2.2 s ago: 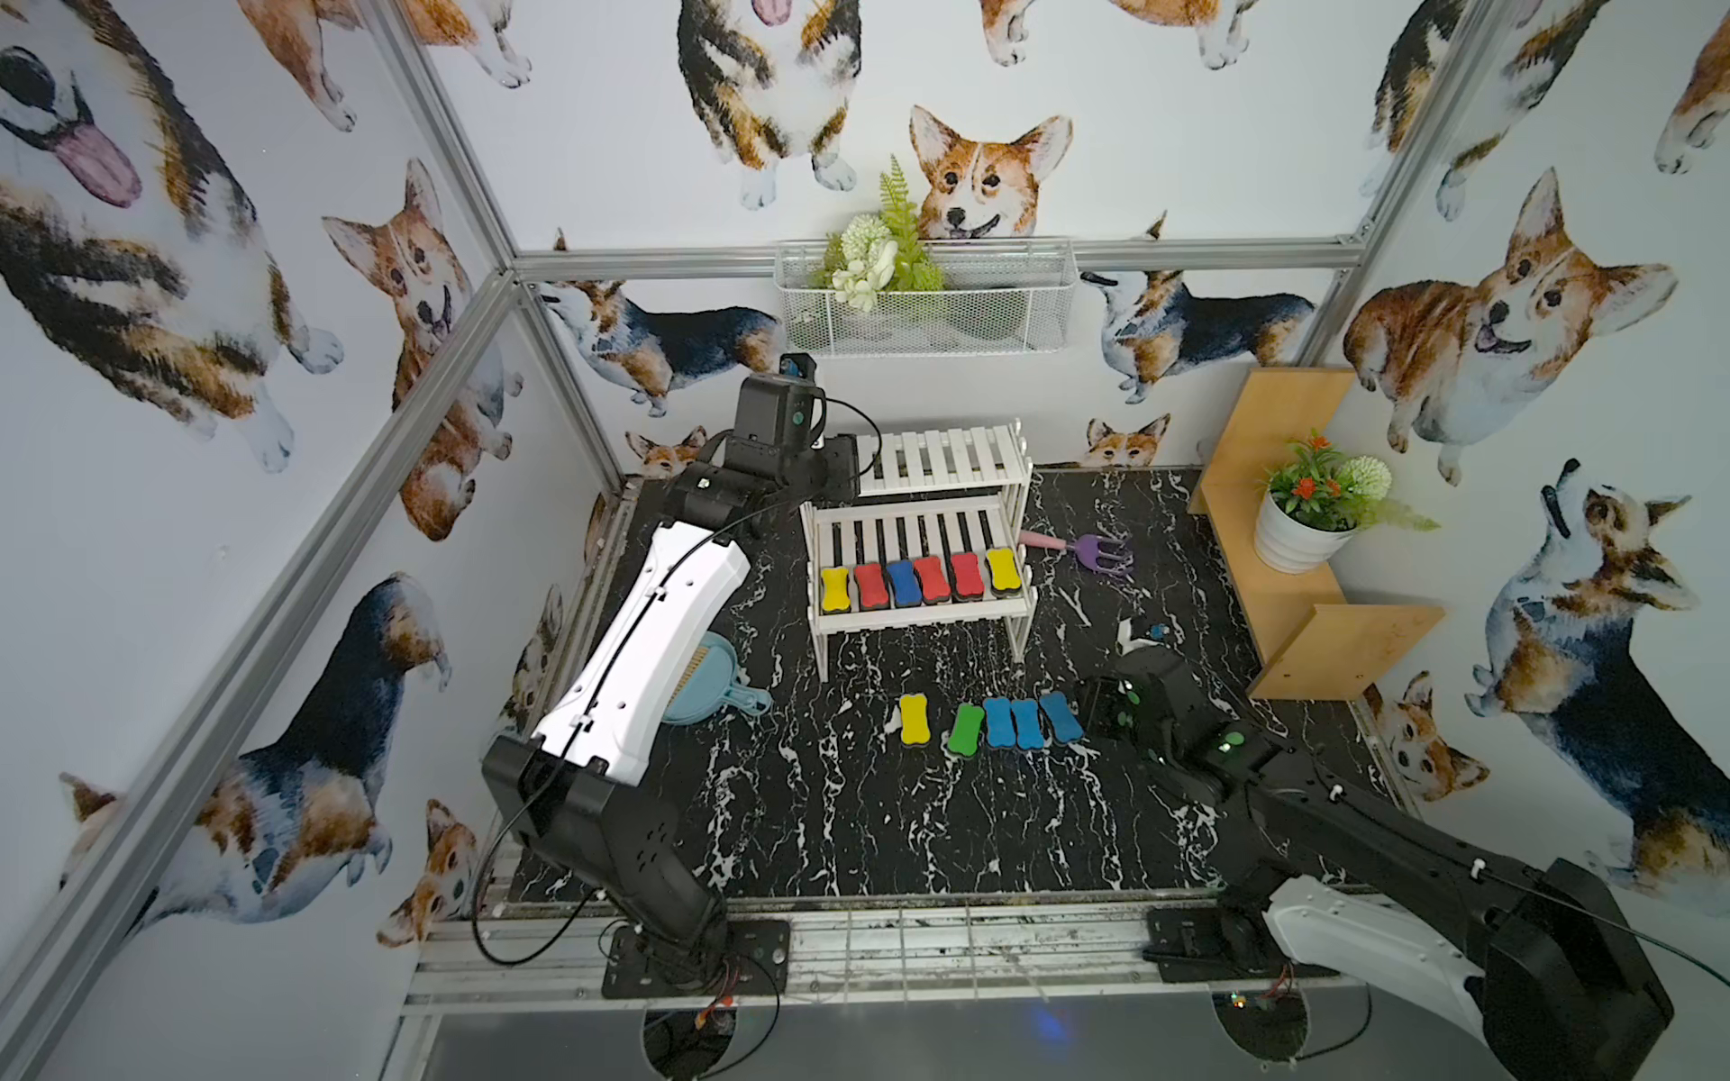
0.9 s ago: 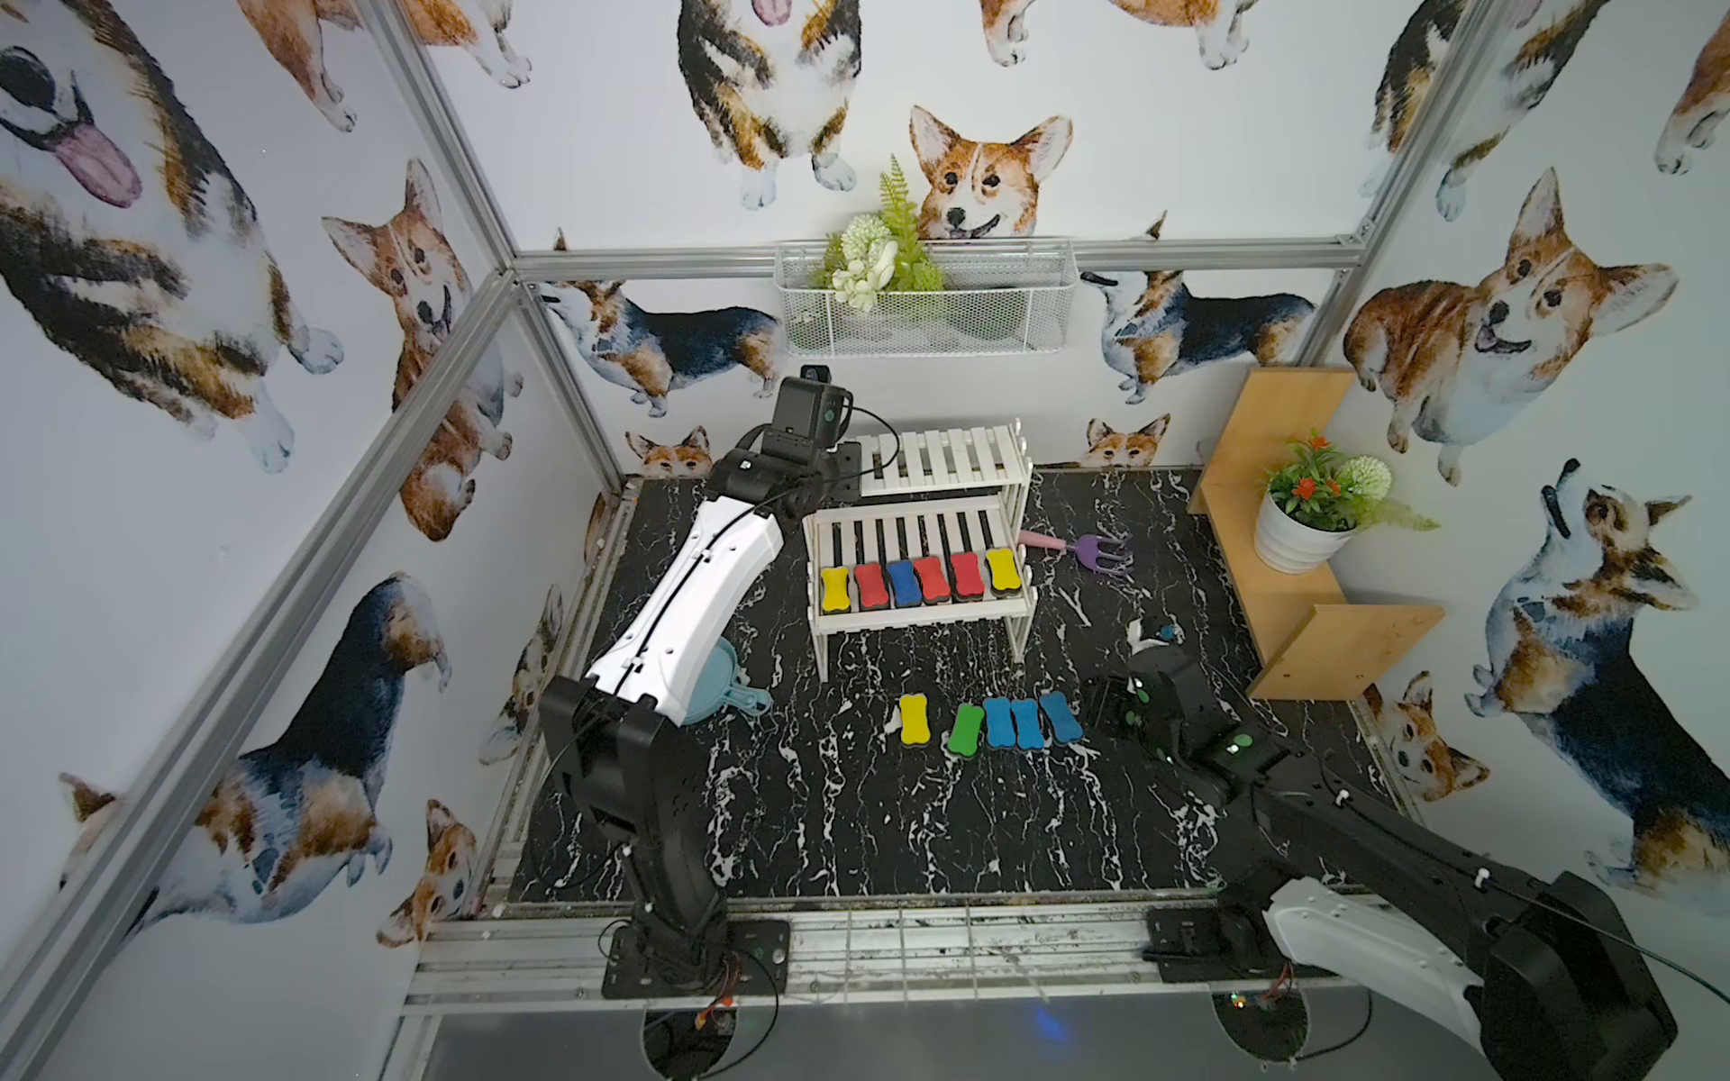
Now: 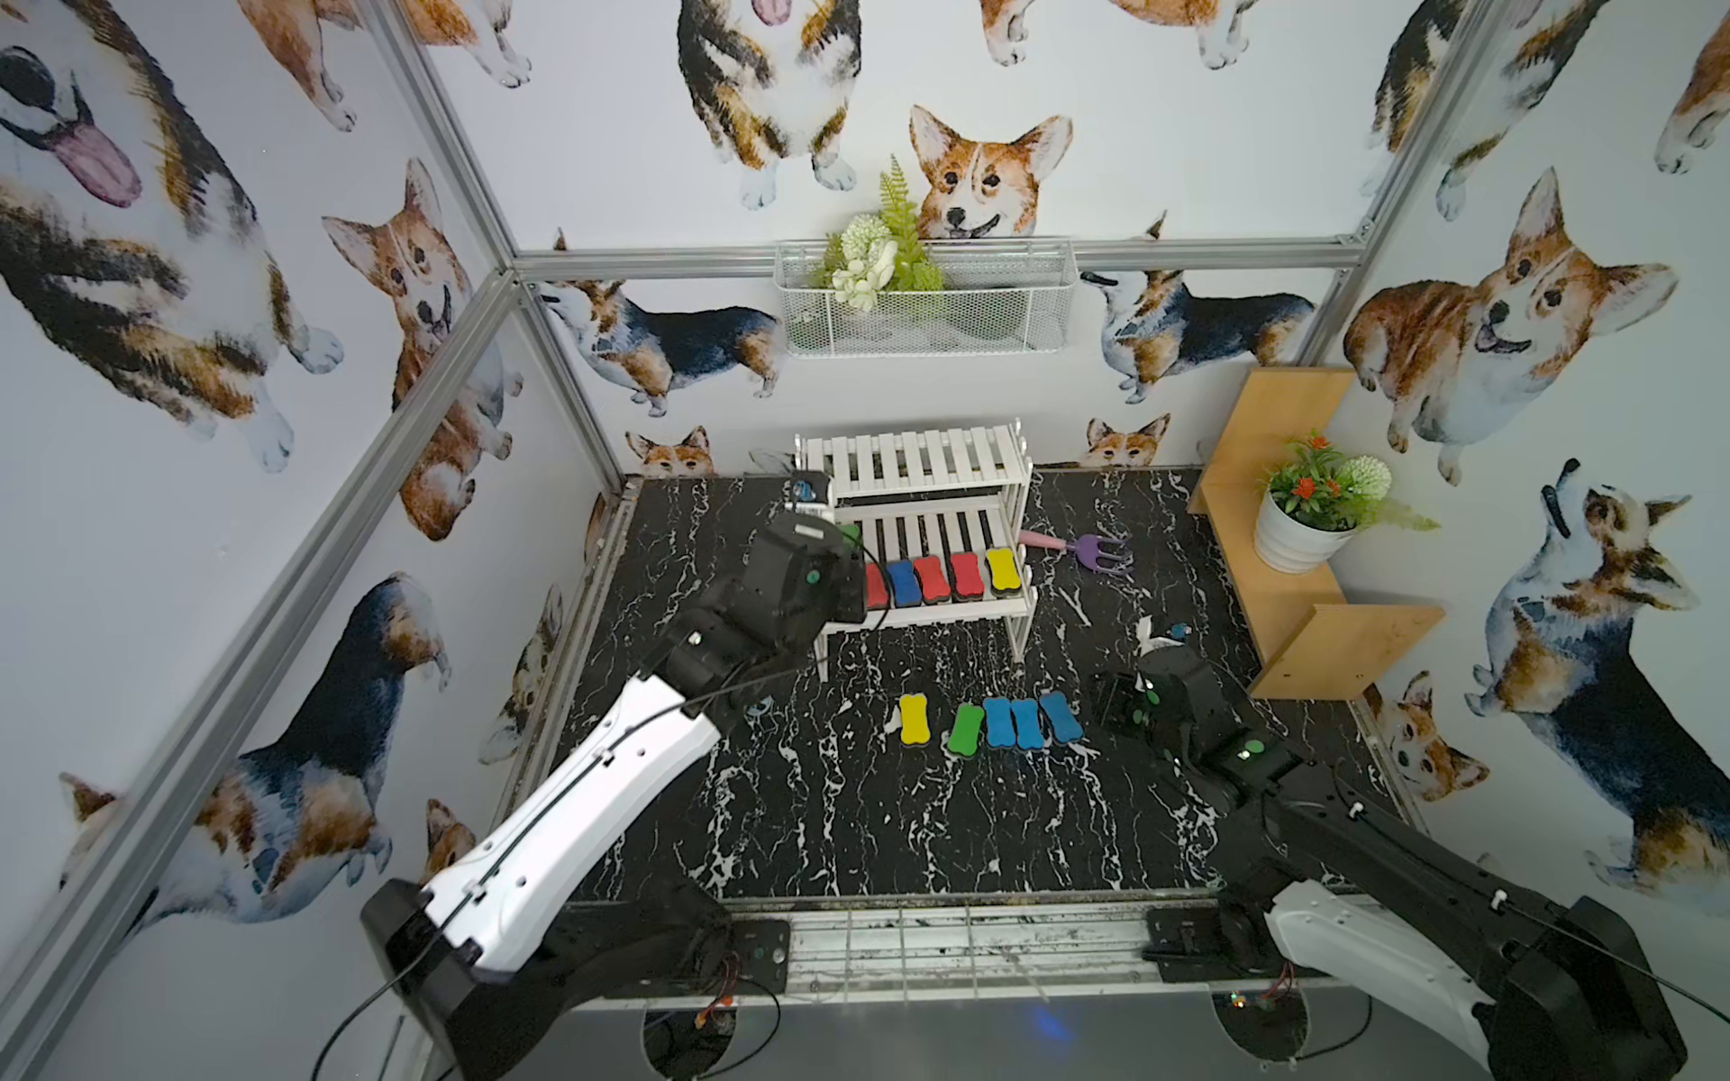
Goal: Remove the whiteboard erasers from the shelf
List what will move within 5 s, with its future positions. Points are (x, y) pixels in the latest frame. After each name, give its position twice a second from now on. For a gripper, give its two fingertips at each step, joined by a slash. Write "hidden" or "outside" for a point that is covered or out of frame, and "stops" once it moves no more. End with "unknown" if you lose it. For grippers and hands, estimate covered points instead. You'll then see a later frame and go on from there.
left gripper: (830, 589)/(860, 595) (857, 743)/(887, 749) (860, 737)/(889, 739) (856, 730)/(887, 734) (833, 717)/(869, 728) (798, 713)/(833, 726) (792, 712)/(827, 726) (783, 700)/(818, 713) stops
right gripper: (1098, 713)/(1116, 692) (1098, 711)/(1116, 689) (1099, 720)/(1118, 699) (1093, 728)/(1111, 706) (1077, 731)/(1090, 710) (1052, 699)/(1071, 680) (1037, 629)/(1069, 617) (986, 587)/(1023, 578) (969, 580)/(1009, 572) stops

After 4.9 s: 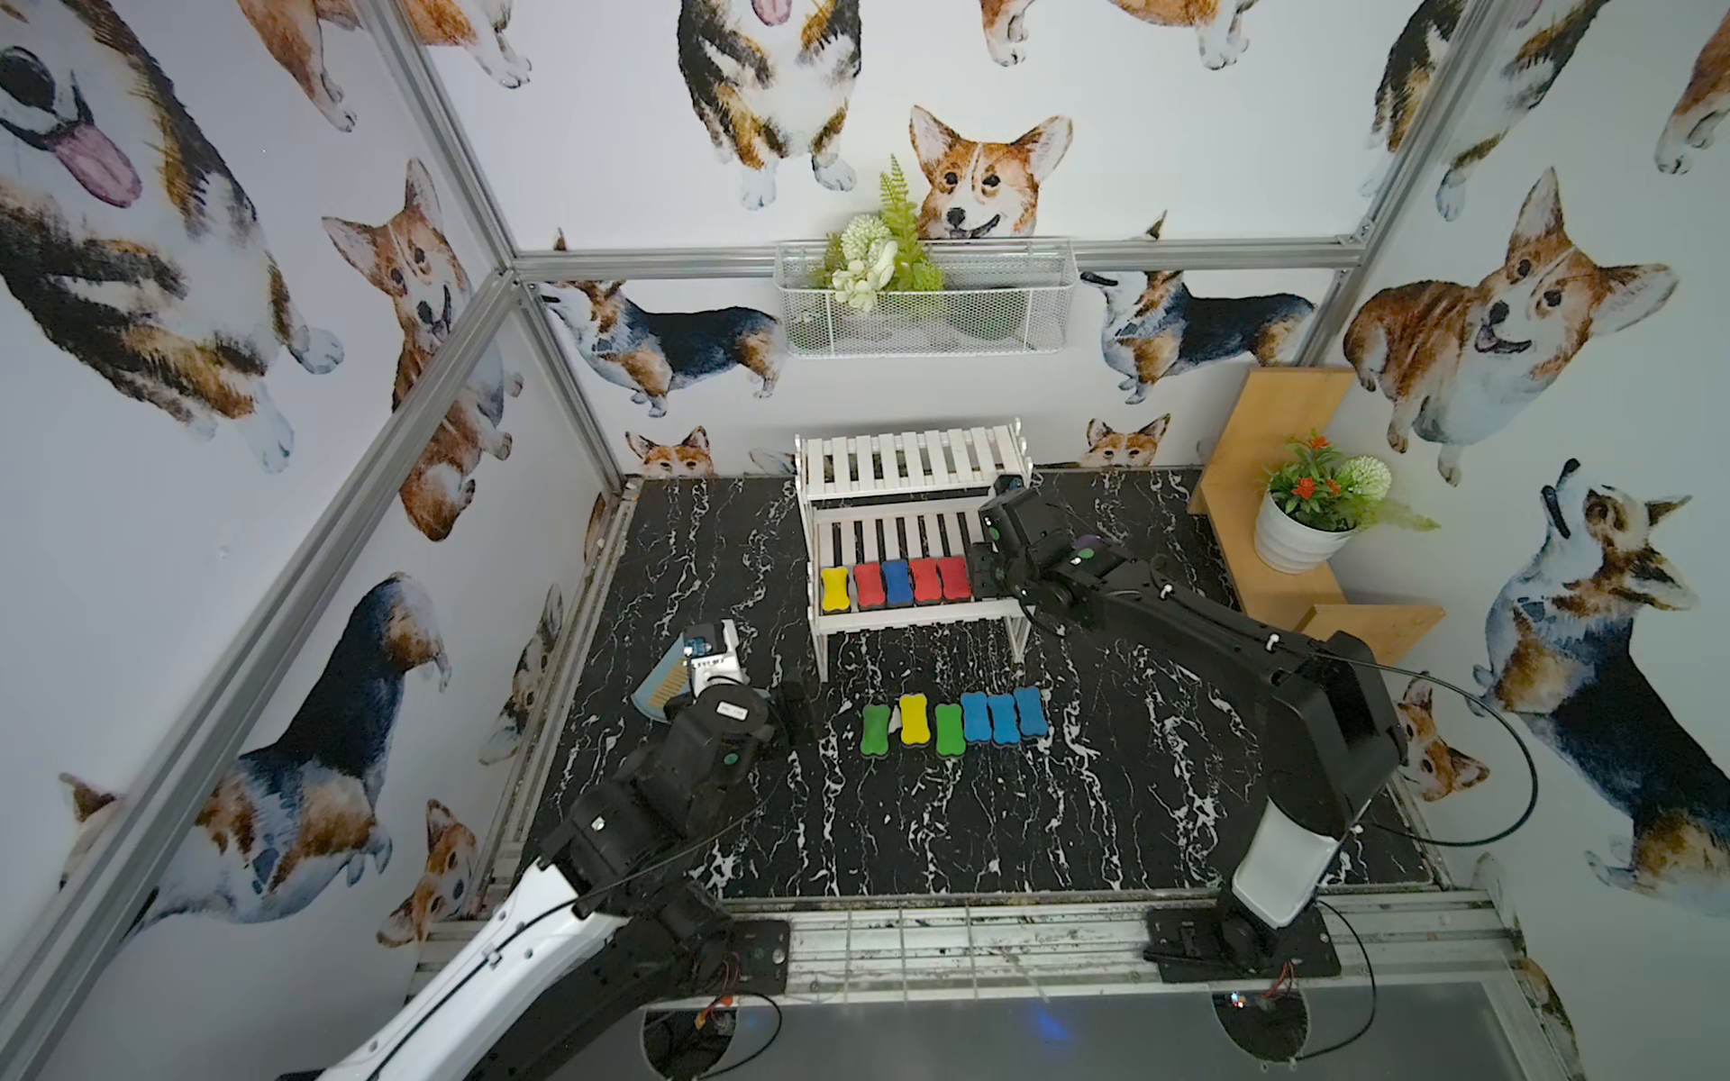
yellow eraser: hidden hidden hidden hidden hidden (1025, 630) hidden hidden hidden (1041, 778) (1041, 778)
right gripper: (973, 576)/(1003, 570) (973, 574)/(1003, 569) (973, 569)/(1003, 563) (972, 574)/(1002, 568) (969, 578)/(998, 572) (1004, 626)/(1034, 618) (1035, 770)/(1065, 762) (1025, 789)/(1054, 784) (997, 686)/(1032, 679) (960, 595)/(996, 587) (943, 581)/(976, 576)

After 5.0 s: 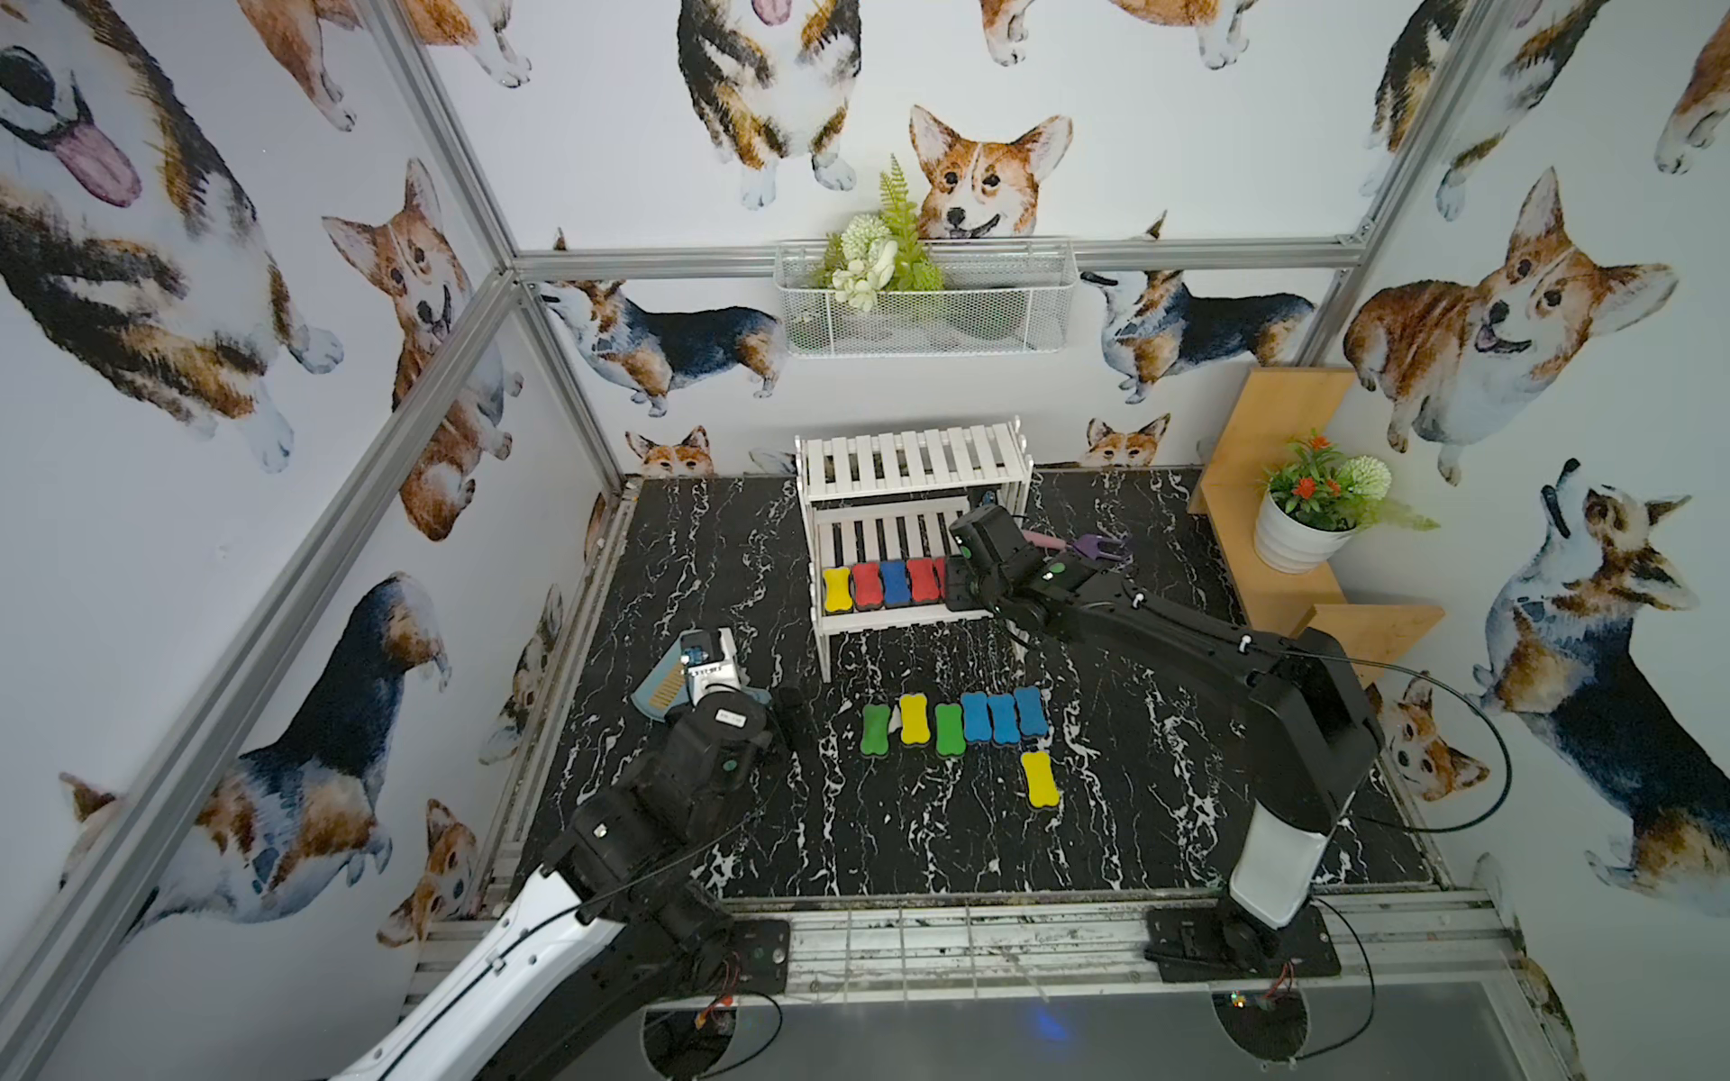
red eraser: (949, 578) (965, 573) hidden hidden hidden hidden (1006, 781) stops
right gripper: (943, 581)/(976, 576) (954, 578)/(984, 573) (951, 576)/(981, 570) (964, 634)/(994, 628) (981, 707)/(1010, 699) (989, 776)/(1020, 771) (989, 780)/(1021, 775) (972, 712)/(1006, 705) (938, 611)/(973, 603) (923, 588)/(956, 581) (925, 586)/(954, 581)

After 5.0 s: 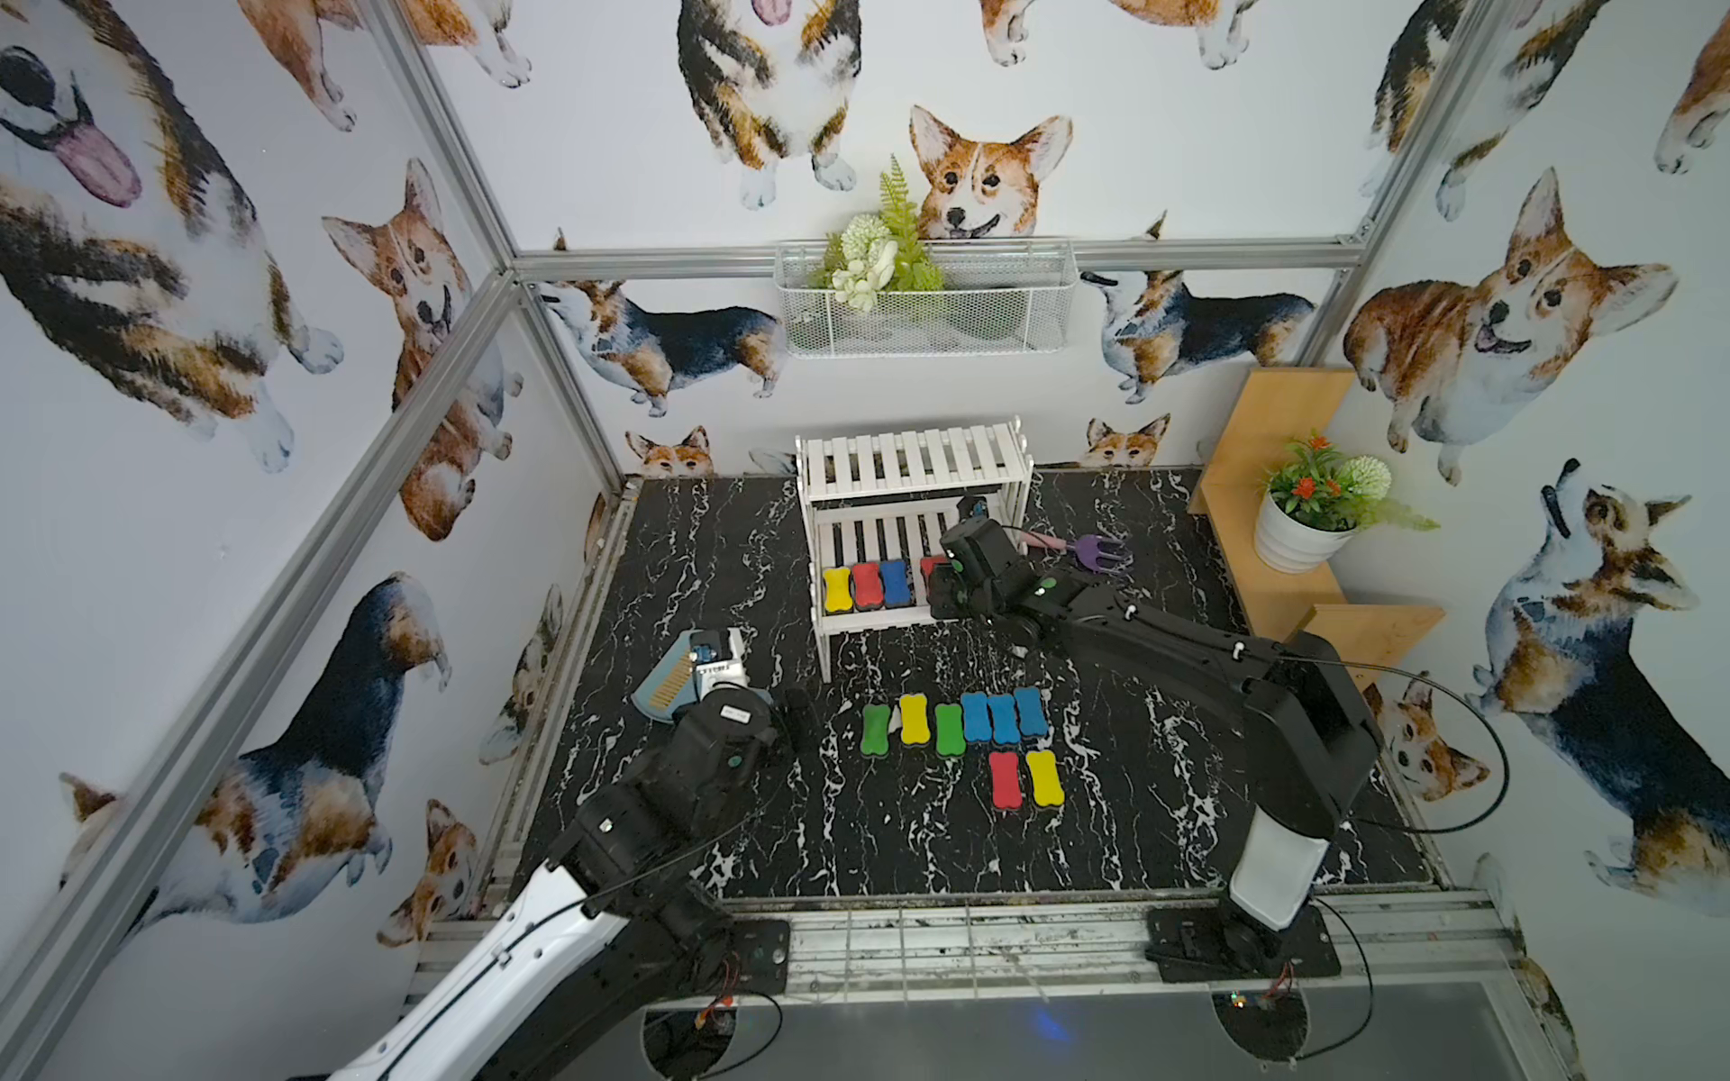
red eraser: (935, 578) (938, 573) hidden hidden (954, 673) hidden hidden (970, 781) stops
left gripper: (776, 711)/(811, 724) (773, 713)/(808, 727) (773, 713)/(808, 727) (770, 713)/(805, 727) (771, 713)/(807, 727) (776, 713)/(812, 727) (779, 713)/(814, 727) (786, 710)/(821, 723) (804, 682)/(839, 696) (830, 652)/(867, 664) (855, 634)/(895, 643)
right gripper: (925, 586)/(954, 581) (925, 578)/(954, 573) (925, 581)/(954, 576) (933, 599)/(962, 593) (947, 705)/(977, 697) (961, 788)/(990, 783) (954, 782)/(984, 777) (953, 766)/(991, 760) (989, 713)/(1024, 702) (1028, 632)/(1059, 620) (1034, 603)/(1063, 590)

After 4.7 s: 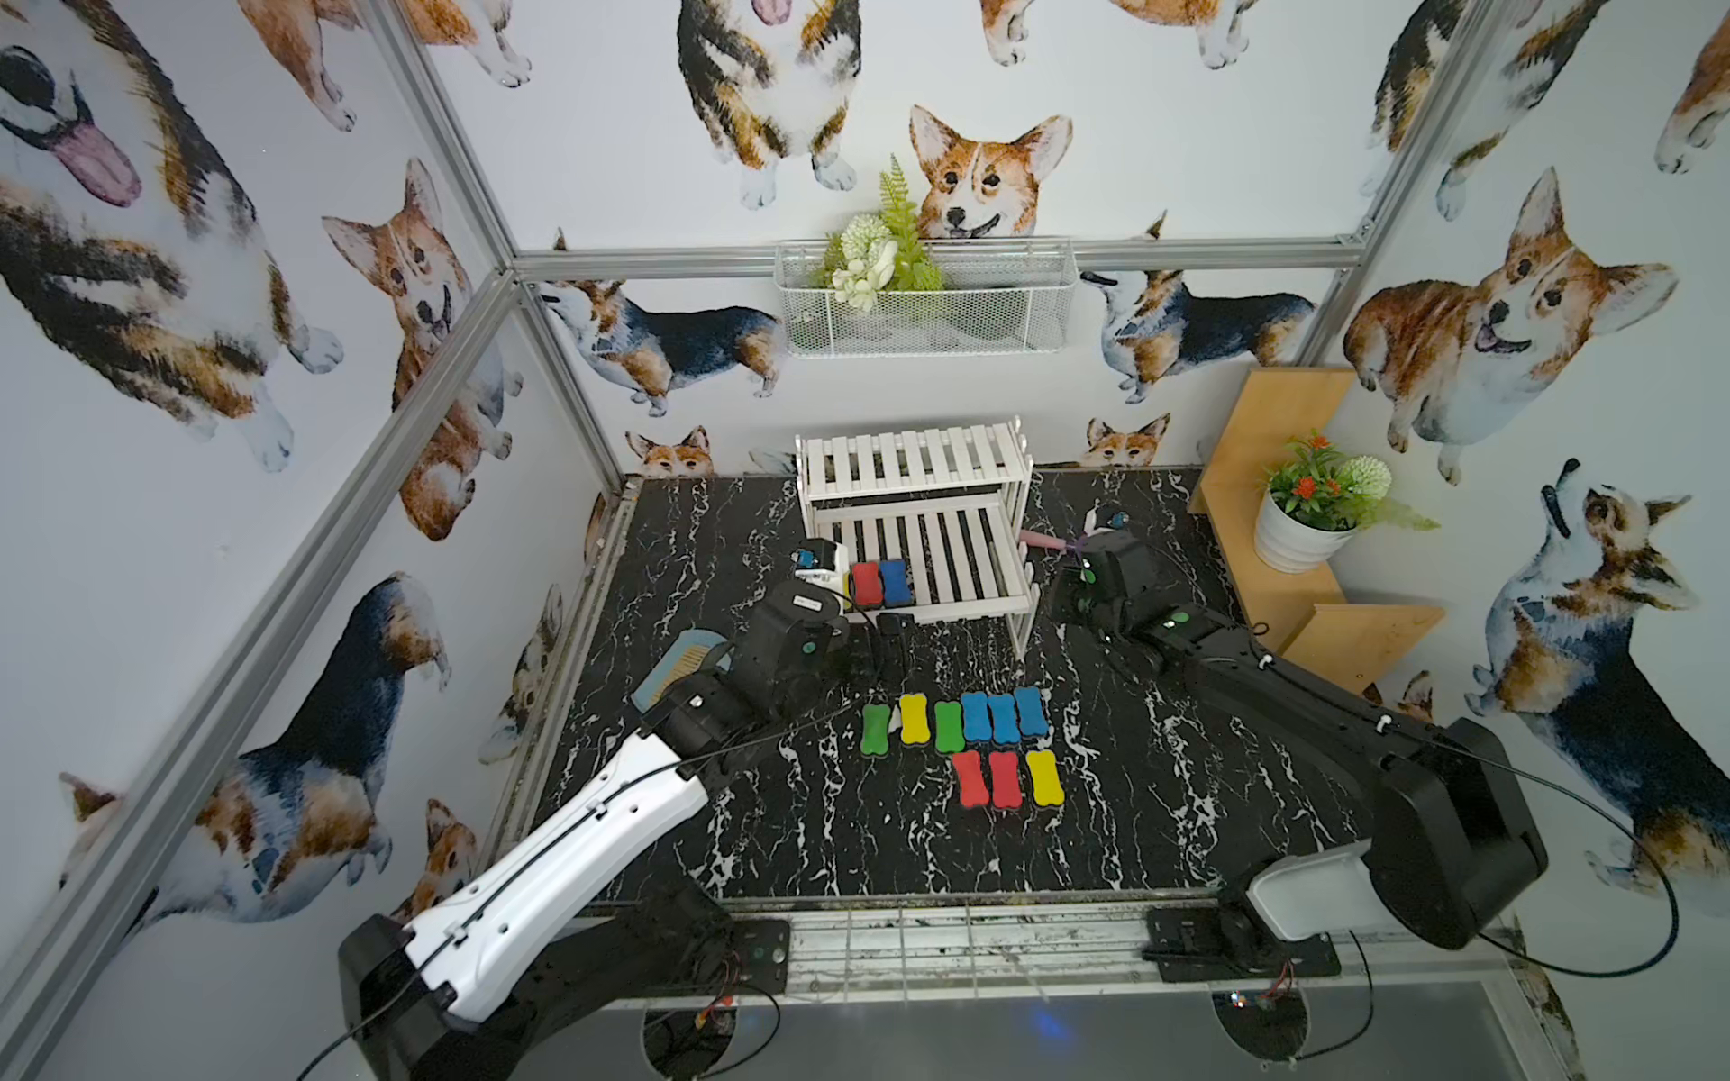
left gripper: (841, 640)/(878, 651) (865, 630)/(905, 638) (867, 601)/(907, 607) (868, 588)/(907, 593) (869, 586)/(905, 592) (876, 585)/(907, 590) (880, 582)/(910, 588) (881, 584)/(910, 589) (881, 585)/(911, 591) (879, 595)/(909, 600) (881, 671)/(911, 677)
right gripper: (1043, 600)/(1073, 586) (1027, 605)/(1057, 592) (1052, 623)/(1080, 609) (1067, 633)/(1094, 620) (1074, 638)/(1101, 624) stops

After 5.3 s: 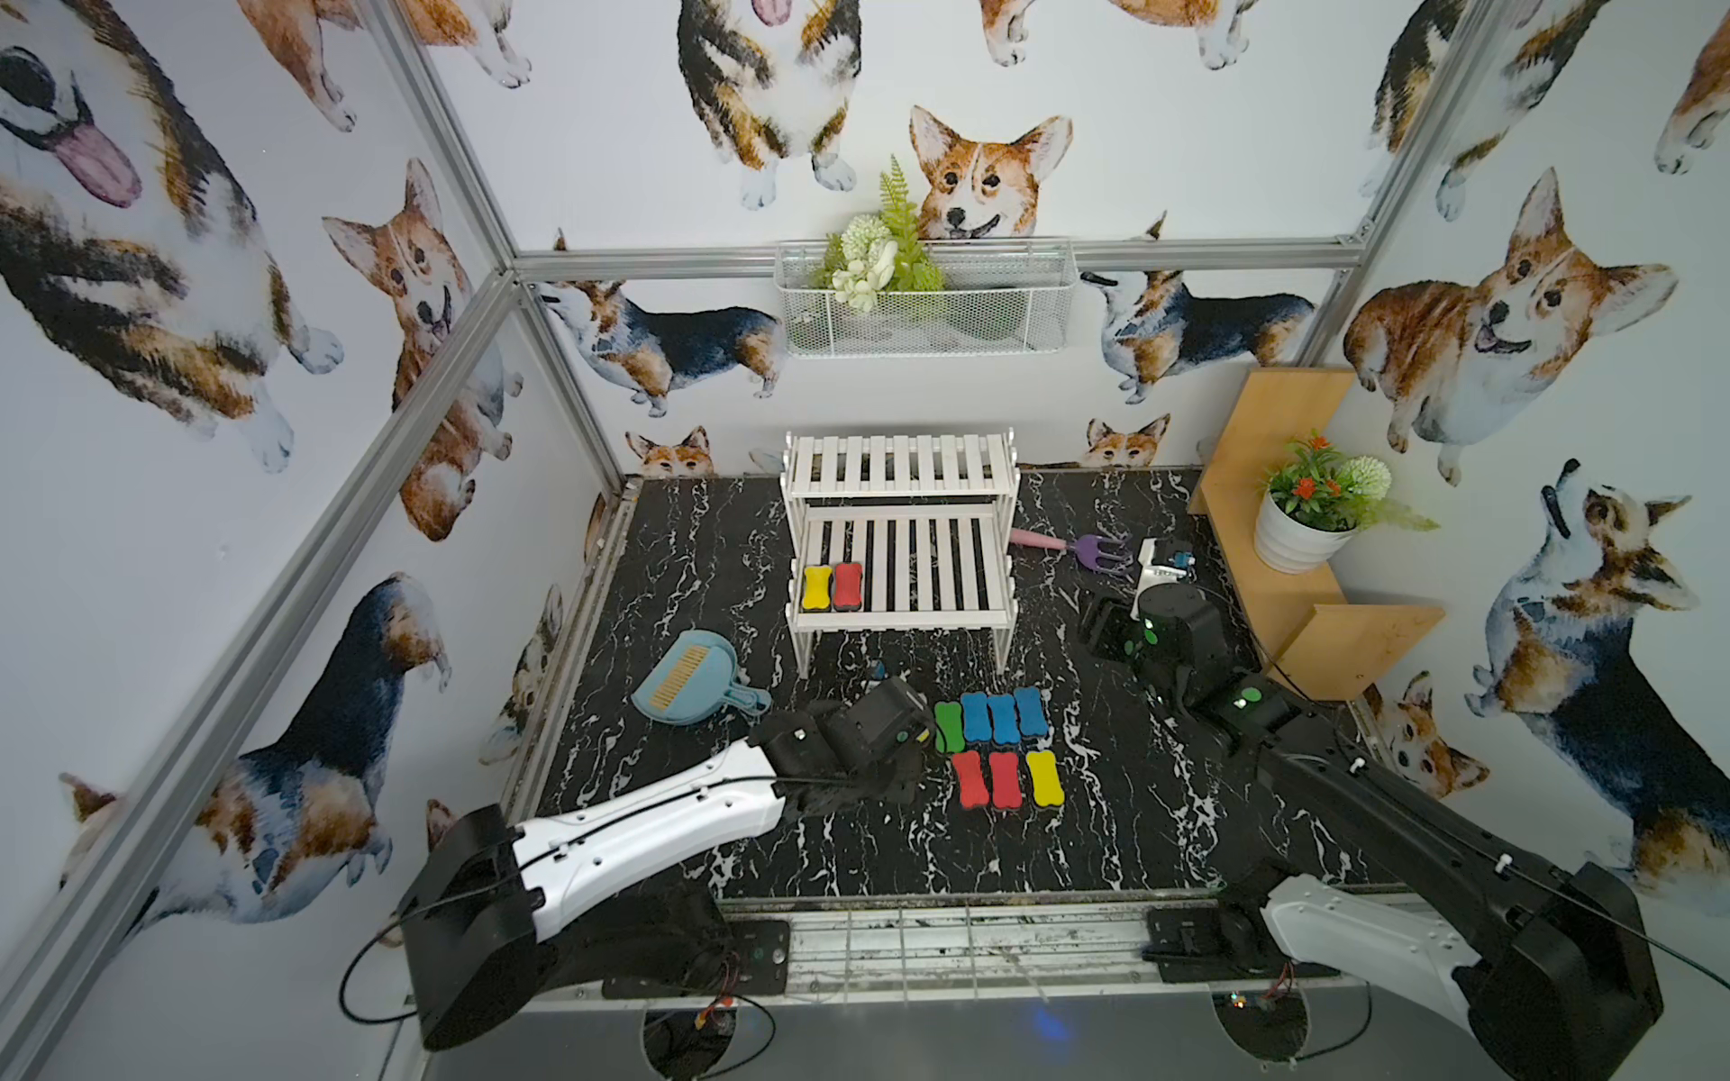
left gripper: (889, 765)/(919, 773) (903, 766)/(935, 775) (916, 767)/(952, 777) (910, 743)/(948, 753) (841, 634)/(879, 642) (843, 591)/(881, 599) (842, 583)/(874, 589) (847, 581)/(877, 586) stops

